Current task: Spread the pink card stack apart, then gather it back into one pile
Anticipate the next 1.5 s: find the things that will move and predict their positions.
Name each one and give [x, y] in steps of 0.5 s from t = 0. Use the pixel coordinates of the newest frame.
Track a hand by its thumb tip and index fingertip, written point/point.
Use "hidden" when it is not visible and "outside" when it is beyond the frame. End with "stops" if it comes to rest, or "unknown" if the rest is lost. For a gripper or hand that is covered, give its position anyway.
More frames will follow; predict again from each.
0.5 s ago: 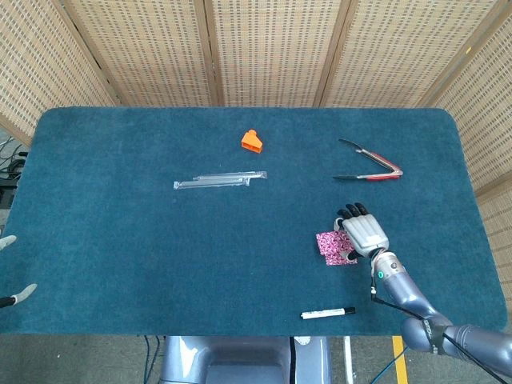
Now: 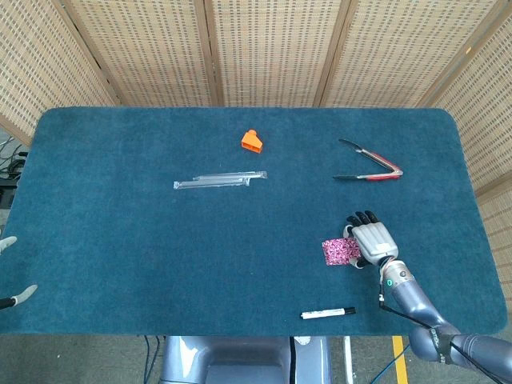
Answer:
right robot hand: [351, 261]/[346, 236] [352, 262]/[346, 236] [357, 250]/[352, 219] [382, 244]/[382, 210]

